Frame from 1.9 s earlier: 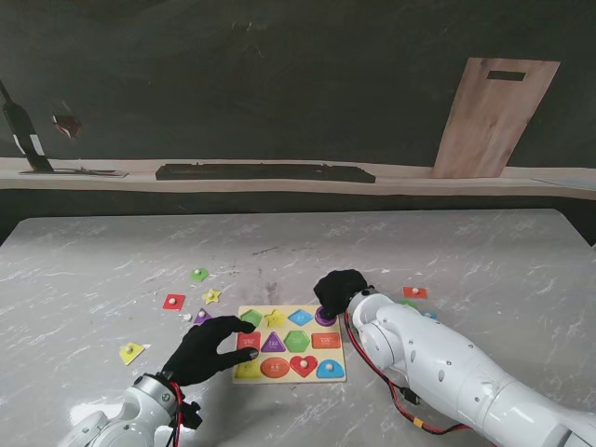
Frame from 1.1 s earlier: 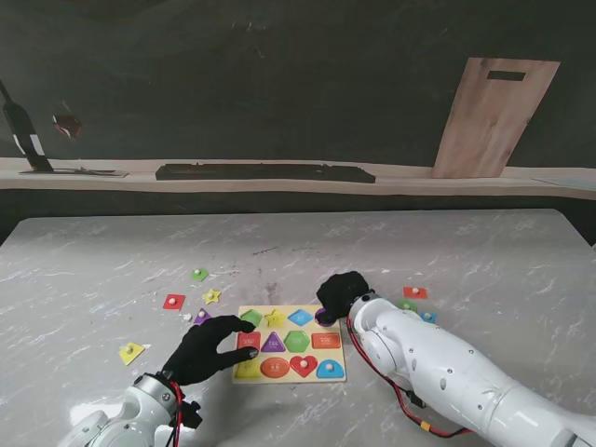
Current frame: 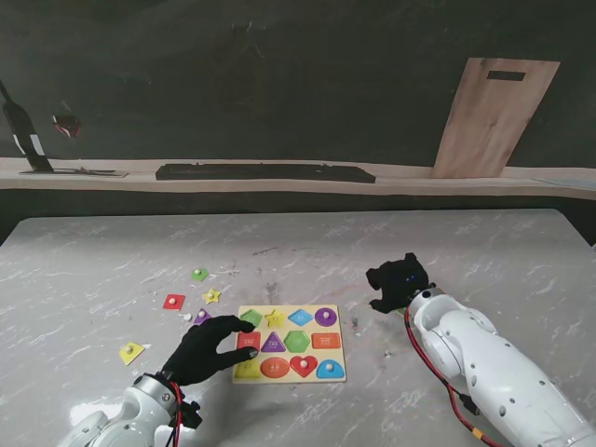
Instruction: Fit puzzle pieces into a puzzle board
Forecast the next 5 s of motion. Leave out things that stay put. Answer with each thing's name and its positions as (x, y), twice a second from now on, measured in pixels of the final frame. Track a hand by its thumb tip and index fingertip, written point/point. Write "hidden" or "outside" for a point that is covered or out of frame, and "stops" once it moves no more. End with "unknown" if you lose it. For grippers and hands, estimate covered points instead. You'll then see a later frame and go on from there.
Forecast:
green hexagon piece: (407, 307) (407, 307) (407, 307) (407, 308) (407, 309) (406, 308) (398, 309) (358, 319) (314, 331) (302, 336) (298, 340)
right hand: (371, 304)/(372, 282) (396, 306)/(397, 289) (400, 307)/(402, 293) (402, 309)/(402, 297) (403, 310)/(403, 299) (403, 310)/(402, 300) (396, 312)/(394, 302) (357, 320)/(352, 311) (313, 331)/(306, 321) (302, 335)/(294, 326) (299, 338)/(291, 329)

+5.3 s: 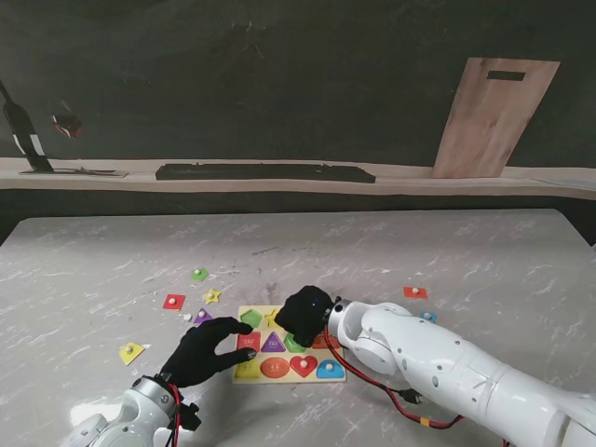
left hand: (254, 354)/(251, 330) (255, 354)/(251, 329) (255, 353)/(251, 329) (255, 353)/(251, 329) (254, 352)/(251, 329) (254, 352)/(252, 329) (260, 352)/(257, 326) (270, 353)/(269, 322) (276, 349)/(274, 319) stops
right hand: (297, 340)/(289, 331) (296, 342)/(289, 330) (294, 344)/(289, 329) (291, 346)/(289, 326) (304, 324)/(305, 301) (378, 297)/(374, 277) (425, 312)/(411, 293) (434, 317)/(419, 301) (431, 318)/(419, 304) (430, 318)/(421, 308) (425, 318)/(418, 310)

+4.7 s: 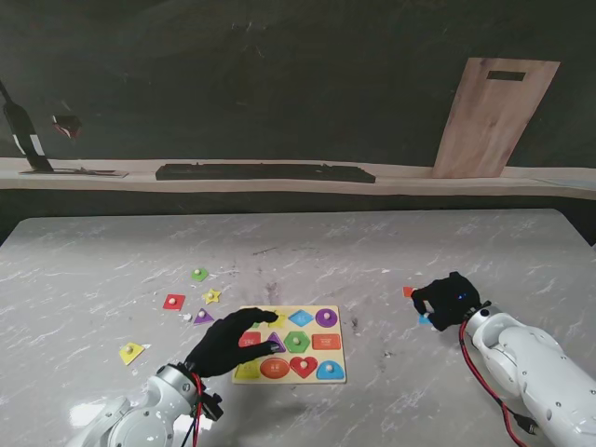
blue diamond piece: (427, 318) (420, 319) (376, 310) (331, 310) (305, 314) (300, 317) stops
right hand: (429, 318)/(422, 310) (423, 318)/(416, 310) (379, 310)/(374, 301) (334, 308)/(329, 300) (310, 314)/(304, 304) (304, 317)/(299, 308) (303, 319)/(297, 310) (298, 320)/(295, 307) (295, 320)/(295, 303) (309, 308)/(311, 288) (363, 287)/(362, 266)

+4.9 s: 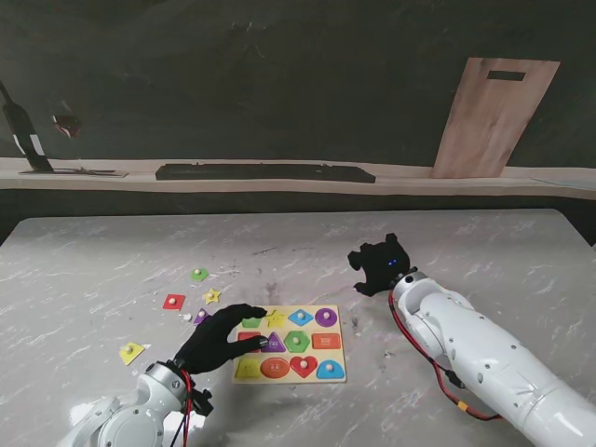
orange rectangle piece: hidden (415, 292) (415, 292) (415, 292) (415, 292) (415, 293) (402, 295) (369, 298) (332, 332) (327, 338) (326, 339)
right hand: (355, 287)/(355, 266) (402, 286)/(395, 267) (416, 293)/(409, 274) (417, 293)/(412, 278) (416, 294)/(412, 282) (415, 293)/(413, 284) (403, 295)/(400, 287) (370, 297)/(366, 289) (333, 332)/(327, 322) (329, 336)/(322, 327) (328, 338)/(321, 329)

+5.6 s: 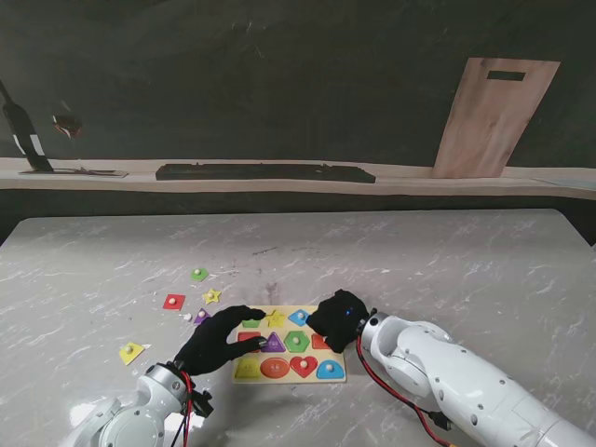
left hand: (265, 342)/(264, 315) (265, 342)/(264, 315) (265, 342)/(264, 314) (262, 341)/(261, 313) (259, 340)/(259, 312) (249, 338)/(248, 308) (206, 343)/(203, 310) (172, 347)/(167, 317) (153, 349)/(147, 327) (136, 351)/(127, 336) (135, 351)/(126, 337)
right hand: (327, 341)/(320, 332) (326, 341)/(319, 330) (324, 343)/(325, 323) (328, 332)/(334, 310) (325, 328)/(324, 294) (334, 332)/(326, 290) (331, 336)/(323, 291) (327, 337)/(320, 293) stops

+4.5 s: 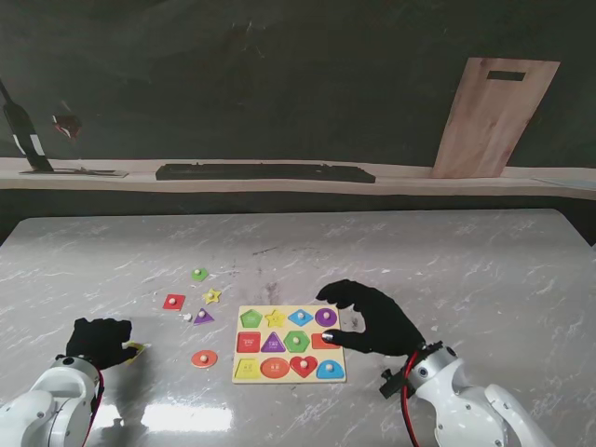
yellow trapezoid piece: (130, 352) (130, 352) (130, 352) (130, 352) (130, 352) (130, 352) (131, 352) (139, 352) (168, 348) (215, 346) (235, 347)
left hand: (136, 351)/(128, 336) (135, 351)/(126, 337) (136, 348)/(127, 339) (135, 349)/(127, 340) (136, 349)/(127, 342) (135, 349)/(127, 344) (134, 351)/(128, 345) (140, 353)/(137, 346) (170, 349)/(167, 341) (217, 347)/(216, 339) (237, 348)/(237, 340)
right hand: (323, 336)/(318, 297) (323, 335)/(318, 297) (324, 333)/(319, 297) (324, 333)/(320, 297) (324, 332)/(320, 297) (324, 331)/(321, 297) (324, 330)/(321, 297) (325, 329)/(322, 297) (328, 330)/(324, 295) (336, 330)/(330, 293) (342, 329)/(335, 291)

